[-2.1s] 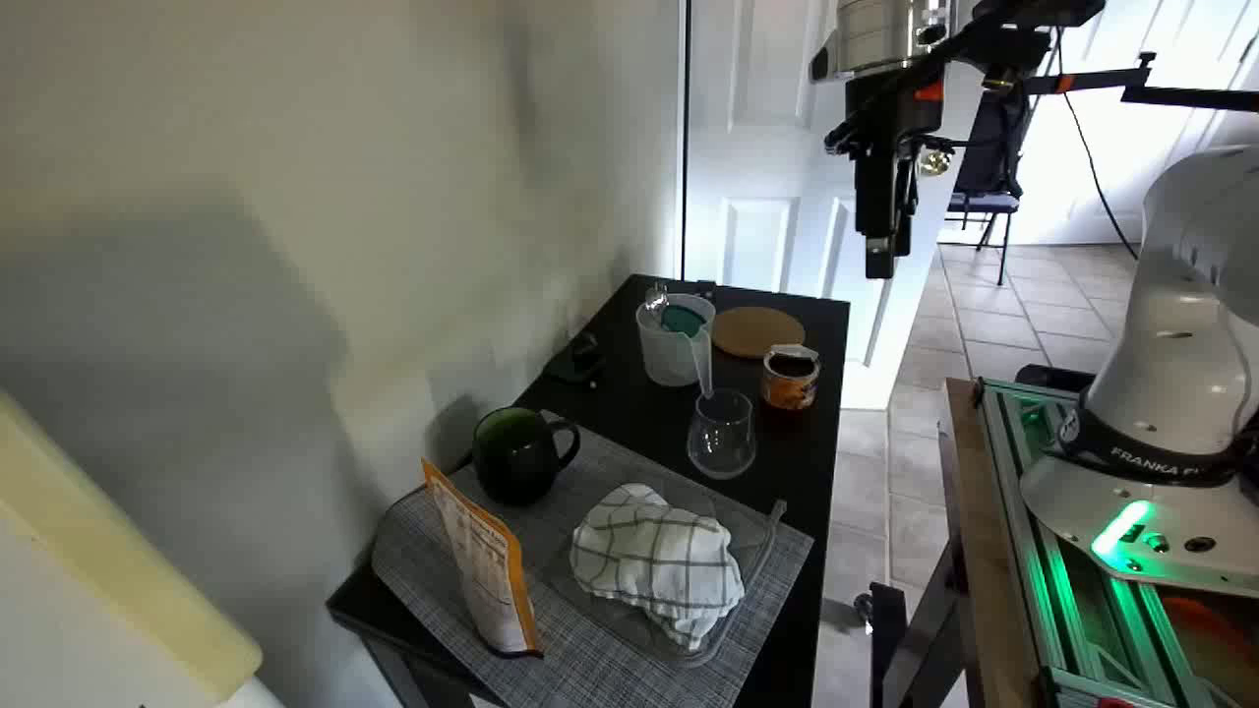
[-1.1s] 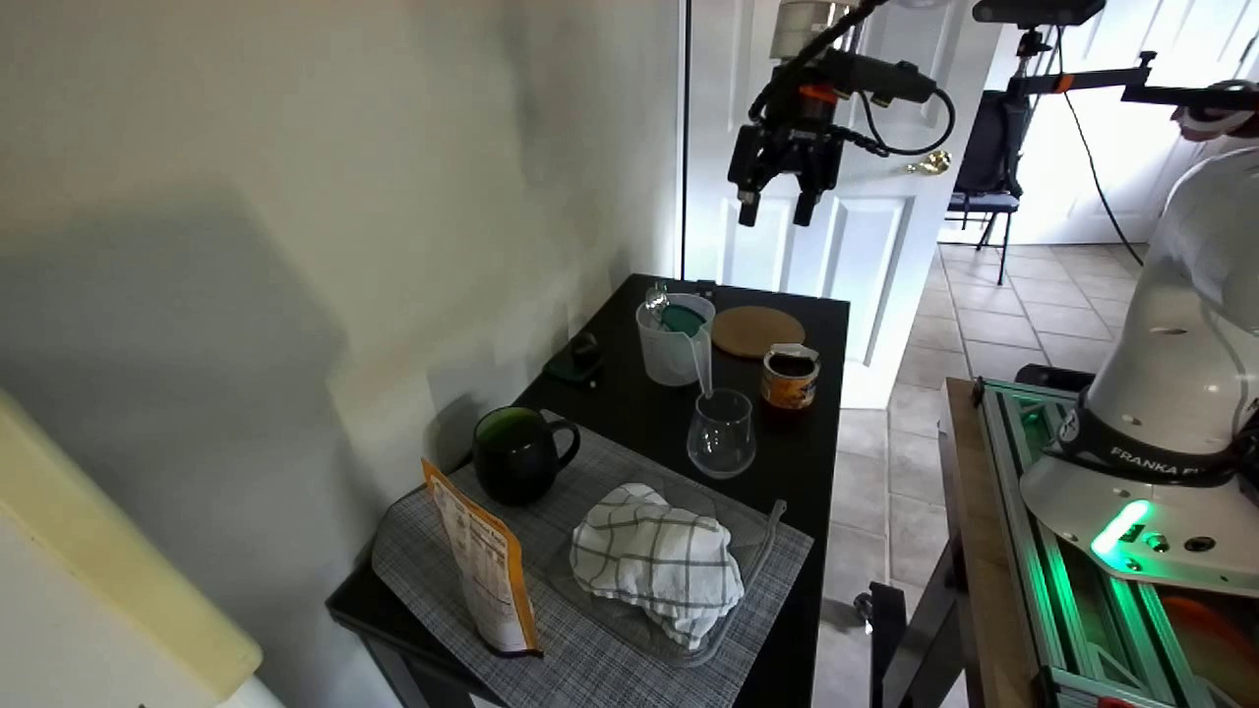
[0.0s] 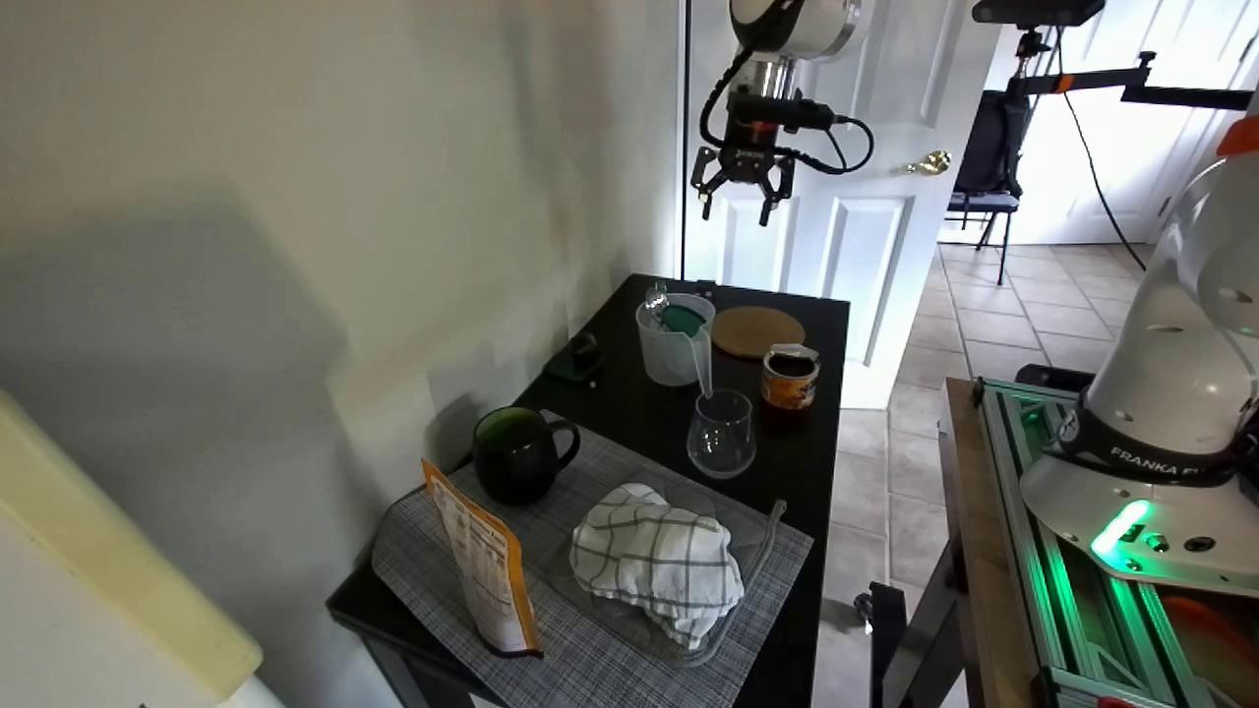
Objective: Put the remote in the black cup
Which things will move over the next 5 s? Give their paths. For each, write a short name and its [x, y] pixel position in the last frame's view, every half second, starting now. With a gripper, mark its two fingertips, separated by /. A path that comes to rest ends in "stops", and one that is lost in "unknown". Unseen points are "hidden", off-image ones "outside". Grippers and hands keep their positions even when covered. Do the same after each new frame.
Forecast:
gripper: [762, 226]/[709, 222] [766, 236]/[718, 231] [741, 281]/[699, 277] [725, 287]/[684, 281] [718, 278]/[679, 270] [724, 287]/[687, 281] [724, 294]/[686, 291] [719, 287]/[681, 284] [713, 294]/[681, 292] [707, 289]/[688, 288] [711, 268]/[691, 267]

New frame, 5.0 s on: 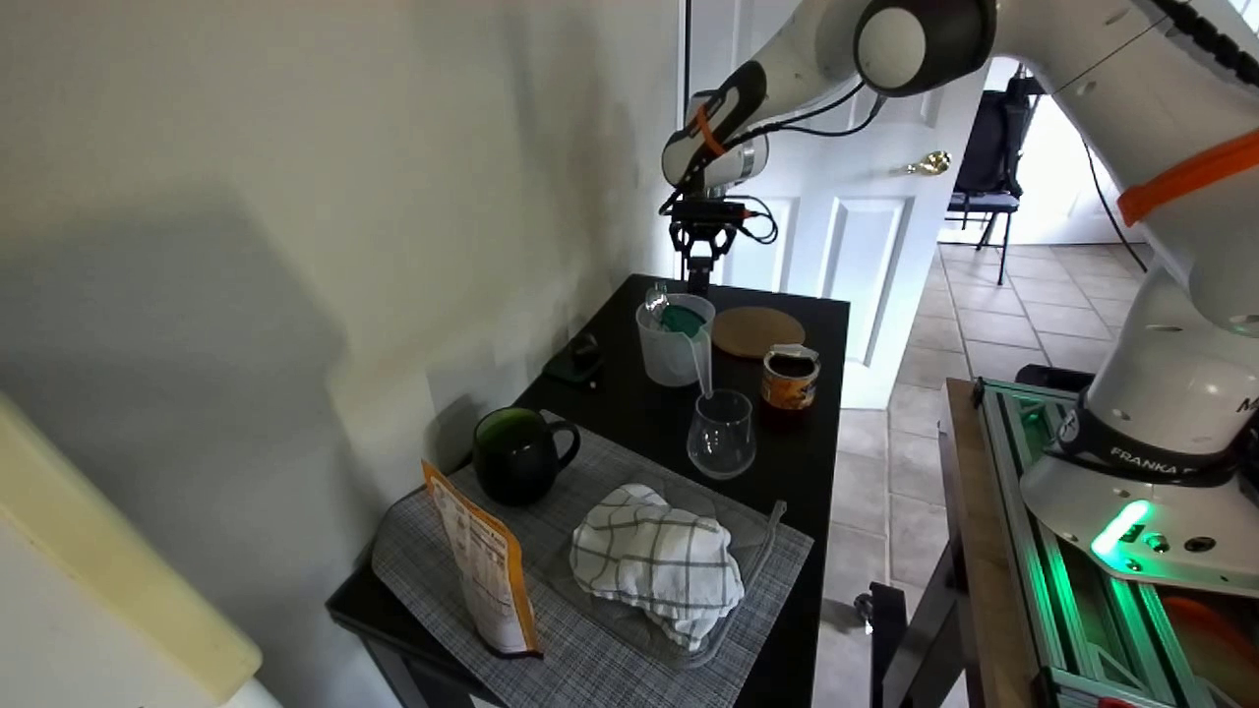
black remote control: [696, 283] [705, 254] [714, 224] [720, 196] [698, 189] [640, 211] [591, 280] [567, 335] [543, 319] [495, 341] [480, 366]
gripper: [711, 268]/[691, 267] [709, 216]/[687, 214] [712, 186]/[691, 185] [721, 177]/[700, 175] [694, 163]/[673, 163] [623, 180]/[605, 187] [558, 251]/[545, 264] [530, 305]/[523, 325] [514, 280]/[499, 295] [471, 300]/[453, 316] [448, 319]/[430, 337]

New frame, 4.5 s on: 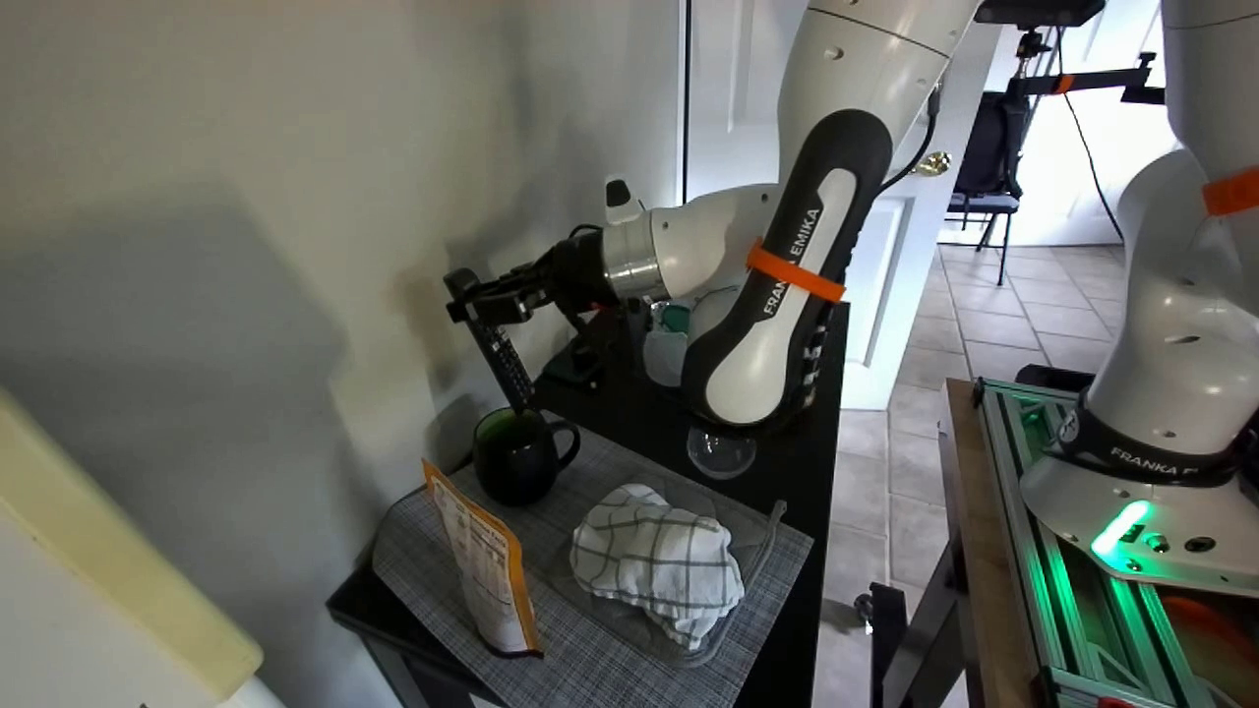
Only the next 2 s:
black remote control: [492, 342] [479, 368] [476, 393] [486, 414] [498, 429]
gripper: [468, 299]/[449, 315] [447, 321]/[429, 340] [445, 350]/[427, 370] [460, 371]/[444, 392] [472, 384]/[454, 408]

